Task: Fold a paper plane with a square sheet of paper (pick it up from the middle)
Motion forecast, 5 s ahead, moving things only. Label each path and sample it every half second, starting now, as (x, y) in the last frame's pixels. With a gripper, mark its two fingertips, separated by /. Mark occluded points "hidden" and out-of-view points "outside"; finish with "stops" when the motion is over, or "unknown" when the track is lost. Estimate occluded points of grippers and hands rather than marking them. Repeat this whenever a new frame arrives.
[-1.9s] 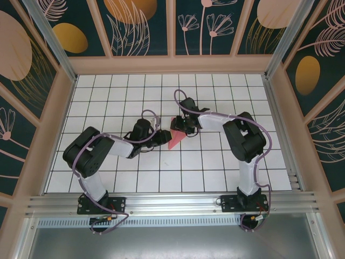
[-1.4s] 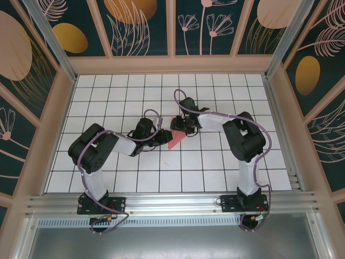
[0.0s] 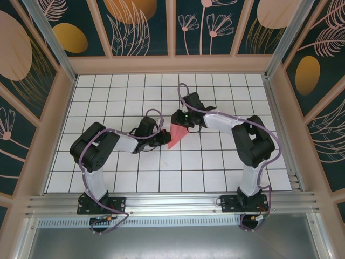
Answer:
robot's left gripper: (171, 138)/(171, 138) (171, 138)/(171, 138) (171, 138)/(171, 138) (169, 137)/(171, 137) (171, 132)/(172, 132) (173, 132)/(174, 132) (171, 137)/(172, 137) stops
robot's right gripper: (173, 121)/(177, 122) (174, 126)/(177, 127) (174, 127)/(177, 127) (175, 127)/(177, 128) stops

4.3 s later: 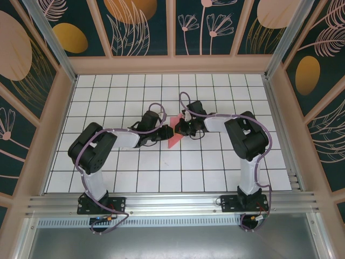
robot's left gripper: (172, 133)/(173, 133) (171, 136)/(172, 136) (171, 136)/(171, 136) (171, 136)/(171, 136) (171, 136)/(171, 136) (169, 139)/(170, 139) (168, 139)/(169, 139) (170, 138)/(173, 137) (167, 143)/(169, 143) (166, 144)/(168, 144) (166, 146)/(167, 146)
robot's right gripper: (175, 132)/(175, 132) (175, 131)/(176, 132) (175, 127)/(176, 127) (179, 117)/(180, 117) (184, 108)/(184, 108) (180, 118)/(181, 118) (173, 130)/(173, 131) stops

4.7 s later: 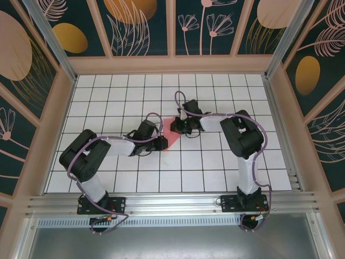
robot's left gripper: (166, 145)/(168, 145) (166, 149)/(167, 149) (165, 154)/(166, 154) (169, 137)/(171, 137) (165, 146)/(167, 146) (165, 149)/(167, 149) (165, 153)/(167, 153) (158, 138)/(163, 136) (162, 136)/(167, 134) (165, 138)/(169, 137) (168, 138)/(170, 137)

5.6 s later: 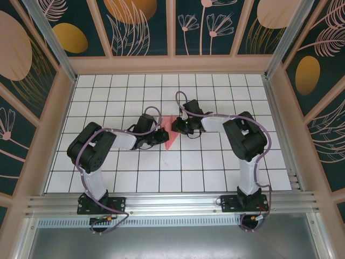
robot's right gripper: (172, 129)/(175, 130) (172, 129)/(175, 130) (170, 131)/(173, 132) (169, 132)/(171, 133) (168, 132)/(170, 133) (168, 132)/(170, 133) (169, 132)/(170, 132) (168, 131)/(169, 131) (168, 137)/(169, 137) stops

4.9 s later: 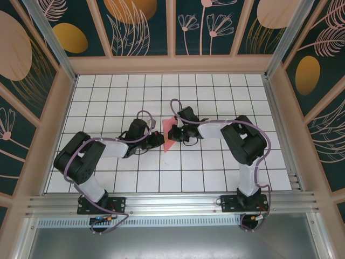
pink folded paper: (170, 132) (170, 132) (170, 132) (170, 132) (170, 132) (169, 132) (169, 132) (169, 132) (166, 129) (160, 120) (160, 119)
robot's left gripper: (165, 140)/(165, 140) (167, 147)/(168, 147) (167, 147)/(168, 147) (167, 147)/(167, 147) (164, 146)/(167, 145) (146, 137)/(159, 133) (145, 140)/(157, 134) (147, 140)/(159, 134) (149, 141)/(158, 133) (154, 131)/(160, 127) (156, 127)/(158, 125)
robot's right gripper: (169, 138)/(169, 138) (169, 138)/(169, 138) (167, 138)/(167, 139) (171, 128)/(171, 128) (177, 120)/(180, 121) (173, 129)/(183, 132) (170, 133)/(176, 135) (166, 131)/(171, 133) (164, 127)/(164, 127) (159, 120)/(159, 120) (159, 117)/(159, 118)

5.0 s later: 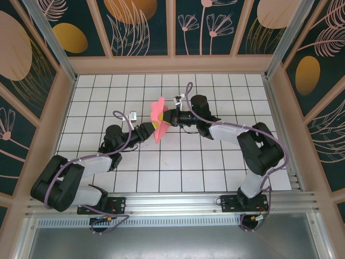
pink folded paper: (160, 119) (160, 119) (136, 112) (139, 123) (142, 126) (146, 125) (144, 128) (154, 132) (159, 135) (162, 135) (165, 135)
robot's left gripper: (156, 127)/(158, 125) (156, 126)/(156, 126) (137, 119)/(138, 119) (136, 130)/(139, 130) (143, 130)/(152, 131) (125, 129)/(138, 124) (116, 135)/(128, 127) (121, 134)/(133, 126) (126, 133)/(137, 126) (129, 135)/(140, 128) (142, 140)/(151, 134)
robot's right gripper: (159, 117)/(159, 118) (164, 114)/(168, 117) (183, 115)/(192, 119) (193, 118)/(202, 123) (192, 119)/(201, 124) (152, 123)/(158, 124) (139, 130)/(143, 131) (153, 139)/(156, 138) (162, 129)/(167, 129) (164, 135)/(167, 135) (168, 136)/(171, 137)

